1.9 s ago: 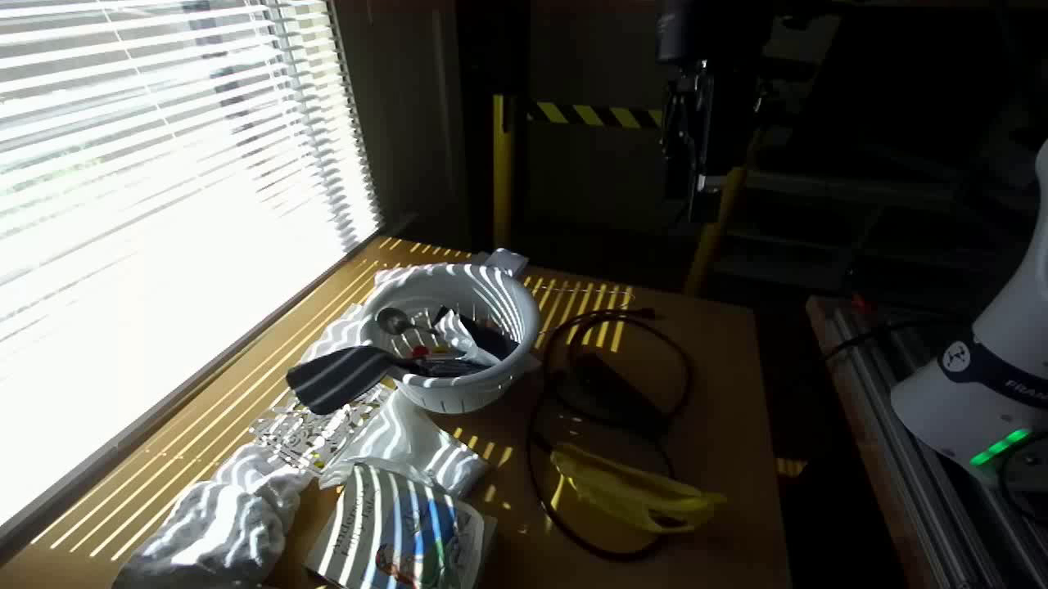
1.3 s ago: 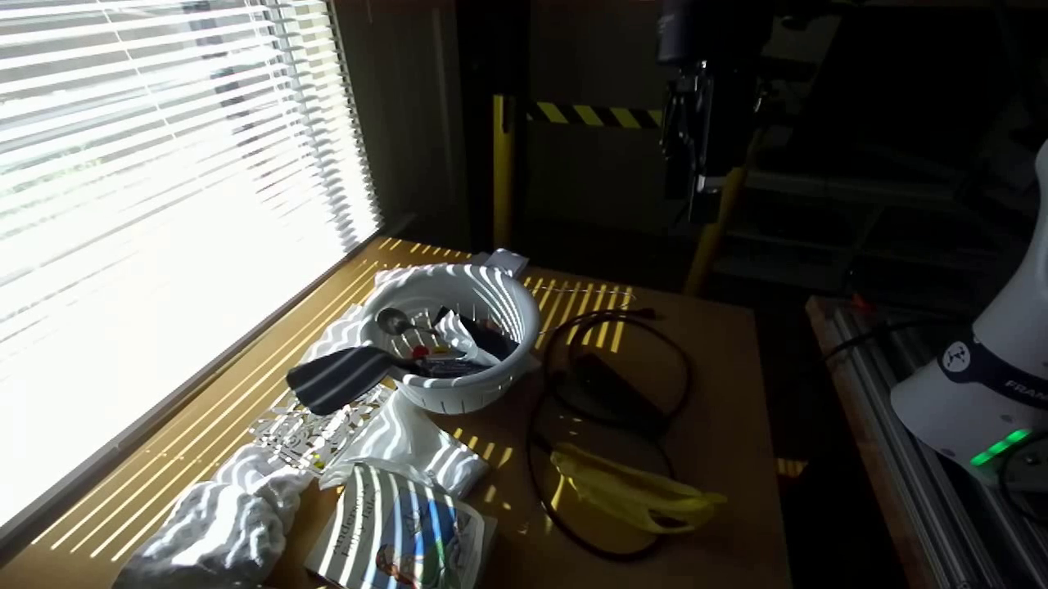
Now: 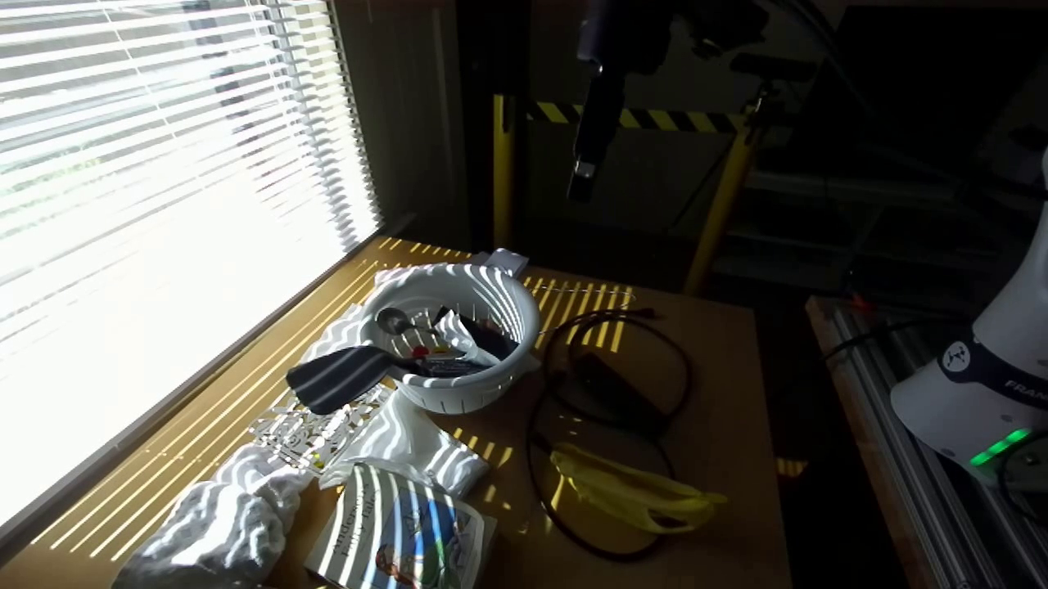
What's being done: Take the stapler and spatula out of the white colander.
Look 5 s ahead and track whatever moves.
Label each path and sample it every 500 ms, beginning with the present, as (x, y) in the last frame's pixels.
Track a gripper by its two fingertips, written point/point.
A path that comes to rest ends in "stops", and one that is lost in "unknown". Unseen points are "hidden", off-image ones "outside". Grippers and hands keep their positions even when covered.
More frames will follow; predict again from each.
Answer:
gripper: (583, 180)/(574, 199) (526, 219)/(504, 240) (515, 229)/(490, 250) (516, 253)/(489, 279) (512, 277)/(485, 308) (502, 276)/(471, 306) (499, 275)/(469, 306) (489, 280)/(463, 315) (483, 285)/(461, 321) (473, 309)/(455, 349) (469, 309)/(449, 349)

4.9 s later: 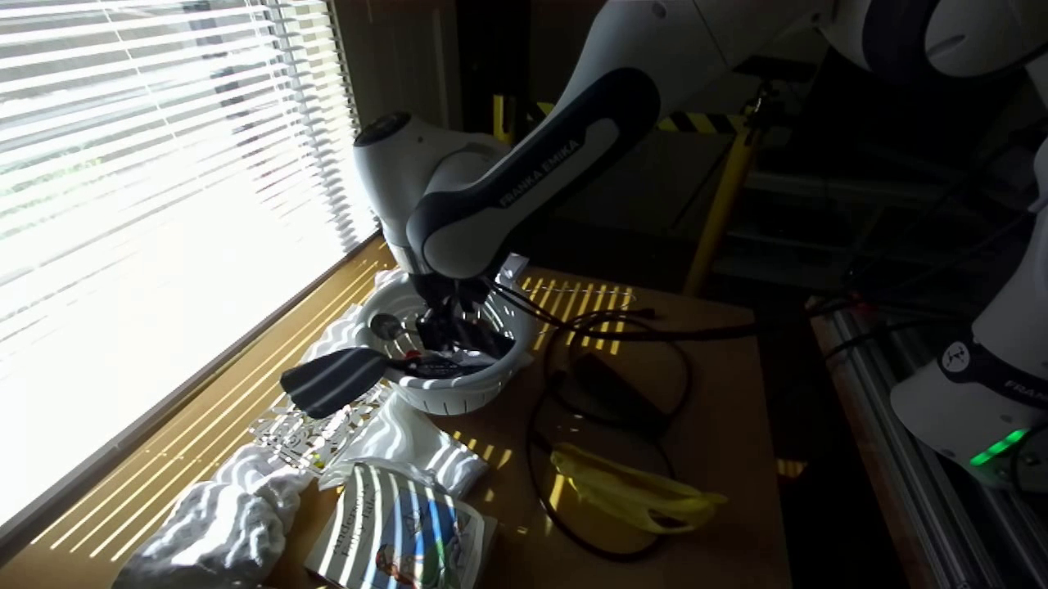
black and silver stapler: (470, 337) (468, 332) (458, 313) (463, 277) (479, 248) (569, 264) (629, 300) (637, 334) (635, 336) (638, 327) (622, 323)
gripper: (469, 311)/(450, 350) (468, 314)/(454, 338) (459, 300)/(447, 317) (448, 261)/(433, 277) (481, 228)/(464, 241) (573, 238)/(560, 250) (625, 284)/(614, 294) (636, 320)/(624, 328) (636, 328)/(621, 336) (646, 313)/(631, 322) (624, 309)/(609, 319)

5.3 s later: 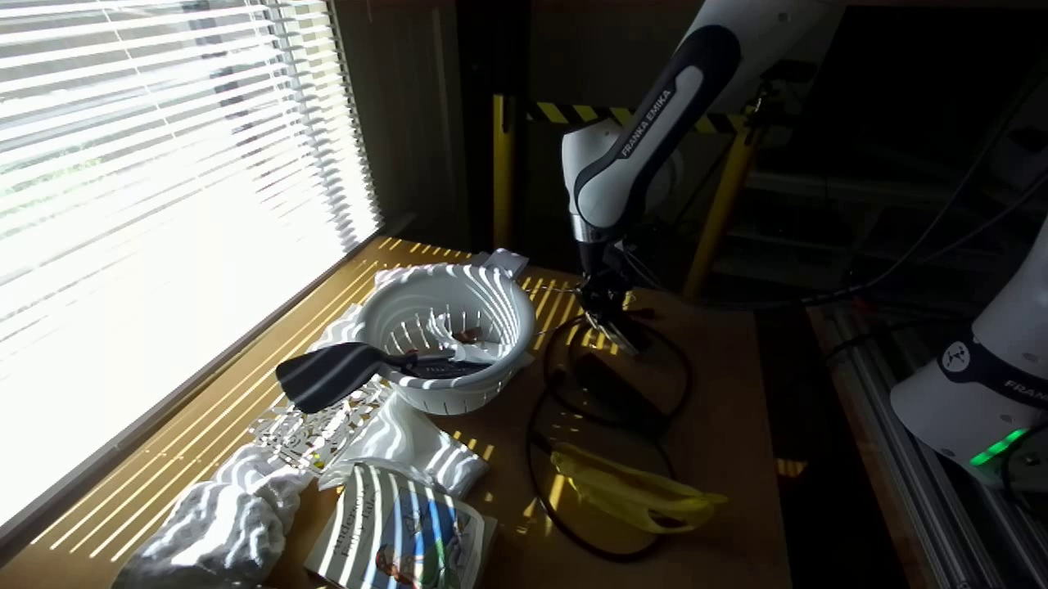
gripper: (618, 314)/(604, 324) (612, 315)/(594, 328) (602, 295)/(572, 315) (582, 248)/(549, 264) (527, 221)/(497, 242) (516, 226)/(488, 251) (498, 261)/(484, 301) (493, 269)/(485, 311) (477, 281)/(491, 327) (444, 301)/(470, 346) (424, 314)/(448, 354)

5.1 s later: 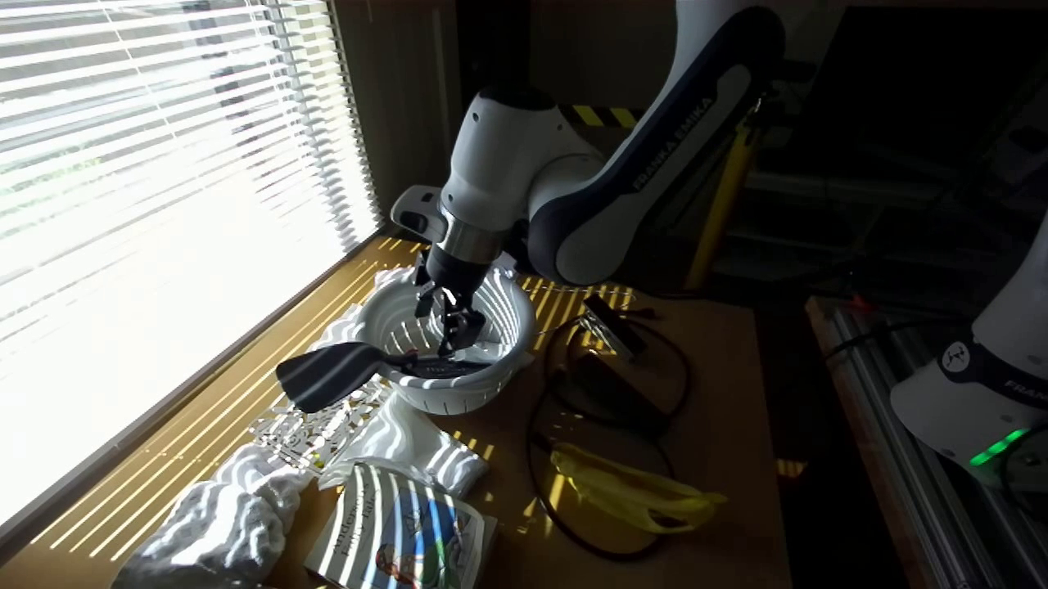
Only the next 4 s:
black spatula with grey handle: (365, 366) (365, 366) (363, 362) (346, 336) (335, 266) (392, 127) (527, 109) (586, 186) (633, 275)
gripper: (422, 316)/(444, 353) (415, 339)/(427, 357) (411, 355)/(421, 369) (408, 345)/(413, 354) (374, 303)/(378, 316) (415, 203)/(414, 216) (546, 158)/(542, 167) (615, 224)/(613, 232) (653, 307)/(651, 313)

